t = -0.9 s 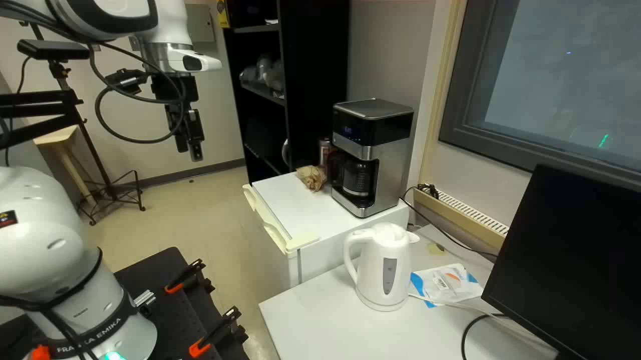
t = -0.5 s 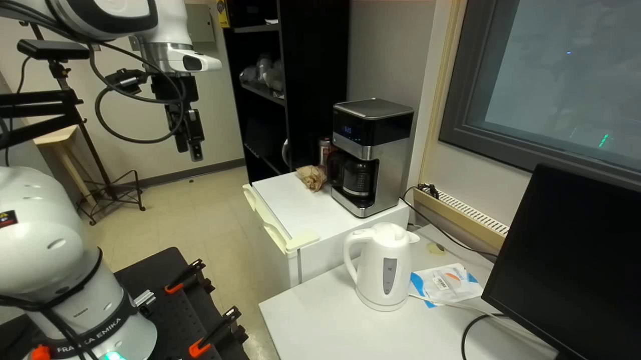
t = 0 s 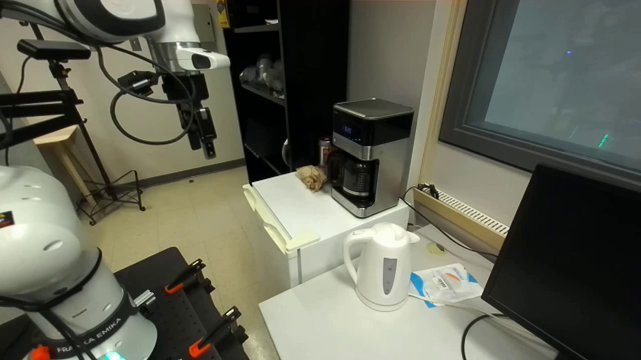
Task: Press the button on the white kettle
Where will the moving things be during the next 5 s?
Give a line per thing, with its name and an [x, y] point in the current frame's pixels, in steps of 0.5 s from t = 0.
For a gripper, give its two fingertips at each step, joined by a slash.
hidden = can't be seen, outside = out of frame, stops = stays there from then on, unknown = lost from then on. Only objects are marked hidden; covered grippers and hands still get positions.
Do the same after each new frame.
gripper: [213, 158]/[200, 150] [244, 174]/[230, 164] [277, 190]/[266, 181] [306, 199]/[304, 197] [324, 211]/[323, 210] [338, 220]/[337, 219] [350, 225]/[350, 225] [356, 226]/[355, 226] [358, 228]/[357, 228] stops

